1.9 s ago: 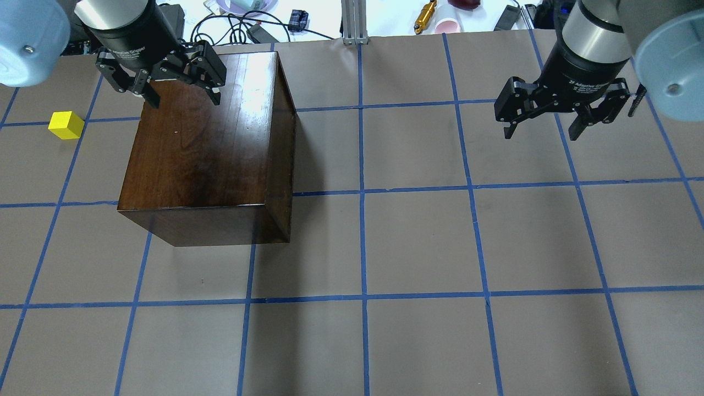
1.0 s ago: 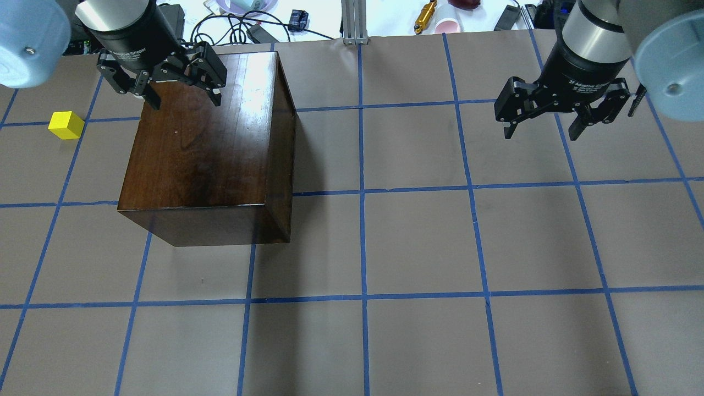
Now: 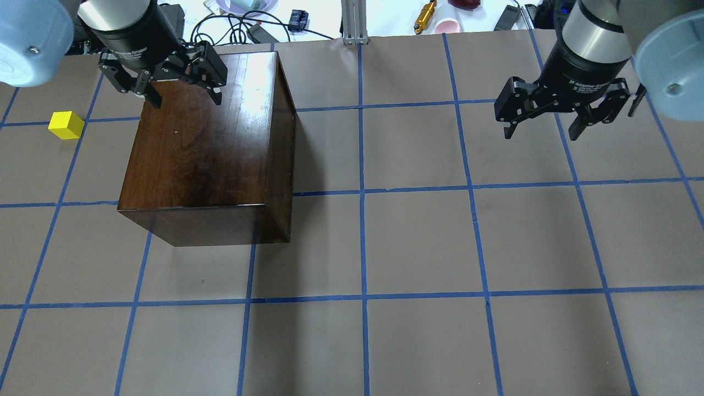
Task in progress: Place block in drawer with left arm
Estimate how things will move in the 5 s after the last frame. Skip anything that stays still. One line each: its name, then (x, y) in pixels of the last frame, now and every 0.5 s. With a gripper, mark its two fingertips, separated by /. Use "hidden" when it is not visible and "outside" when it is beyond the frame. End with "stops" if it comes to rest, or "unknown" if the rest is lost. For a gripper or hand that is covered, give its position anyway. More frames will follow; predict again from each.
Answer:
robot's left gripper: (163, 103)/(218, 99) (152, 99)/(203, 92) (109, 103)/(156, 100) (85, 104)/(127, 101) (93, 119)/(128, 113) (109, 137)/(141, 131) (117, 145)/(147, 138) (122, 149)/(151, 142) (120, 148)/(150, 141) (111, 150)/(141, 142) (98, 148)/(128, 139)

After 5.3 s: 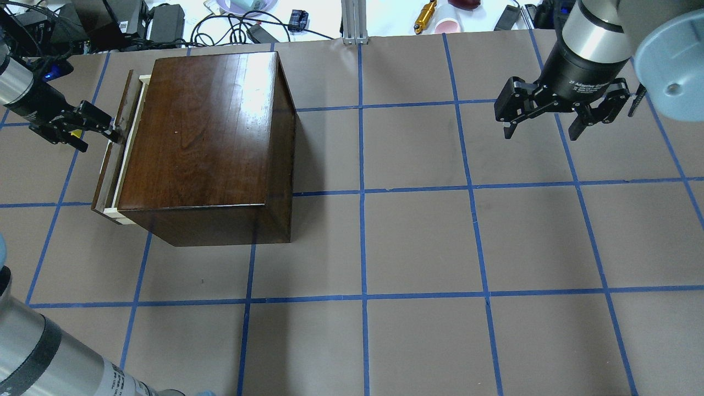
wooden drawer with pale interior: (165, 147) (160, 148) (154, 149) (148, 150) (146, 150) (141, 150) (134, 152) (132, 152) stops
robot's left gripper: (89, 148)/(119, 140) (84, 149)/(114, 141) (76, 151)/(107, 143) (66, 152)/(98, 144) (65, 153)/(97, 145) (61, 153)/(93, 146) (52, 154)/(84, 148) (50, 154)/(82, 149) (46, 153)/(78, 147) (43, 150)/(76, 144) (42, 142)/(75, 135)

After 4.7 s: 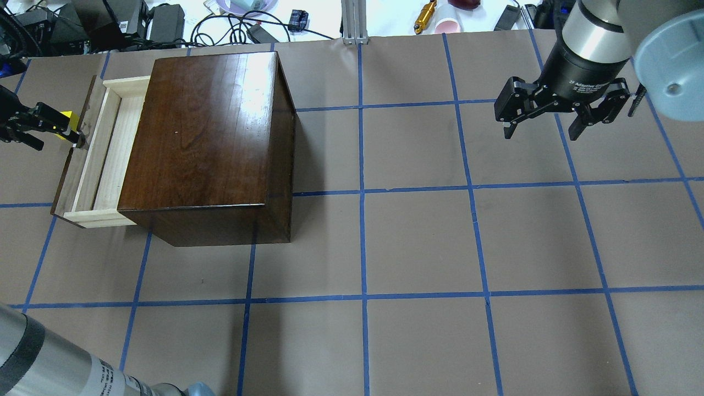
yellow block: (66, 125) (66, 125) (66, 125) (66, 125) (66, 125) (66, 125) (66, 125) (65, 125) (63, 124) (60, 121) (50, 121)
robot's left gripper: (44, 147)/(77, 140) (34, 132)/(67, 125) (25, 112)/(58, 106) (35, 108)/(67, 105) (46, 117)/(77, 116) (46, 120)/(78, 121) (49, 122)/(80, 124) (58, 125)/(78, 126) (58, 124)/(76, 125) (54, 121)/(72, 122) (44, 118)/(63, 119)

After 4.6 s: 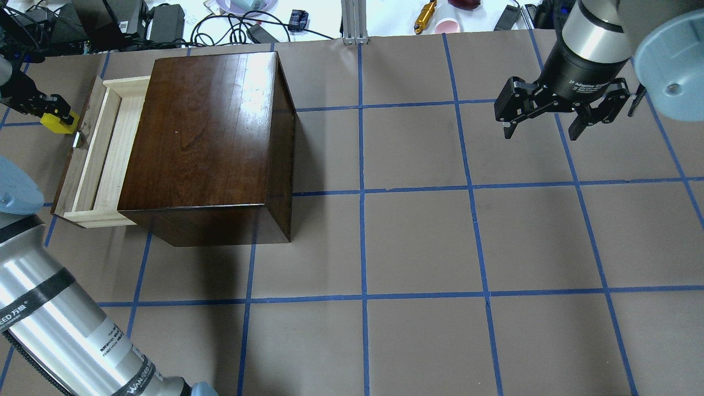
yellow block: (59, 120) (48, 121) (36, 122) (39, 121) (48, 120) (66, 125) (87, 132) (109, 138) (116, 141) stops
robot's left gripper: (53, 120)/(71, 121) (42, 118)/(61, 119) (30, 122)/(51, 122) (23, 128)/(46, 127) (45, 122)/(69, 119) (74, 129)/(98, 125) (98, 138)/(121, 134) (107, 142)/(129, 138) (101, 139)/(130, 134) (79, 127)/(121, 121) (53, 126)/(102, 120)

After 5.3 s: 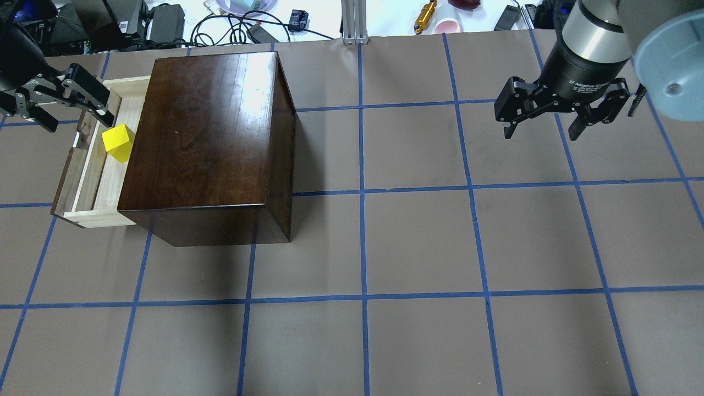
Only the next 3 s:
robot's left gripper: (58, 128)/(110, 122) (80, 131)/(137, 126) (104, 134)/(161, 127) (143, 133)/(201, 124) (166, 129)/(223, 123) stops

